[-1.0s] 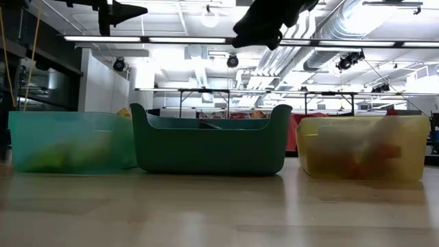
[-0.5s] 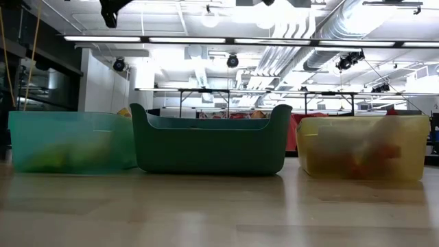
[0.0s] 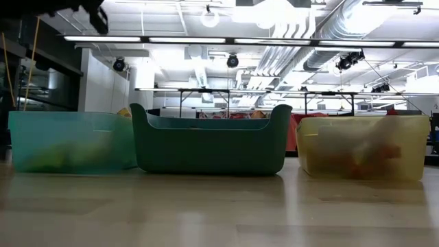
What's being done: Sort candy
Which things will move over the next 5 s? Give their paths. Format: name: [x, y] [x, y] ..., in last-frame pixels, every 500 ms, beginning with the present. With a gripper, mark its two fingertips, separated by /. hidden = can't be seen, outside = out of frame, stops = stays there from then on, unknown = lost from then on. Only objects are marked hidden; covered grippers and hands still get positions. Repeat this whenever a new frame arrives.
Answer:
robot's left gripper: outside outside [108, 4]/[108, 4] [109, 7]/[109, 7] [109, 11]/[109, 11] [109, 11]/[109, 11] [109, 11]/[109, 11] [104, 8]/[104, 8] [106, 13]/[106, 13] [106, 13]/[106, 13] [108, 46]/[108, 46]
robot's right gripper: outside outside outside [324, 4]/[324, 4] [335, 29]/[335, 29] [340, 50]/[340, 50] [343, 92]/[343, 92] [345, 66]/[345, 66] [346, 56]/[346, 56] [346, 61]/[345, 61] [345, 61]/[345, 61]

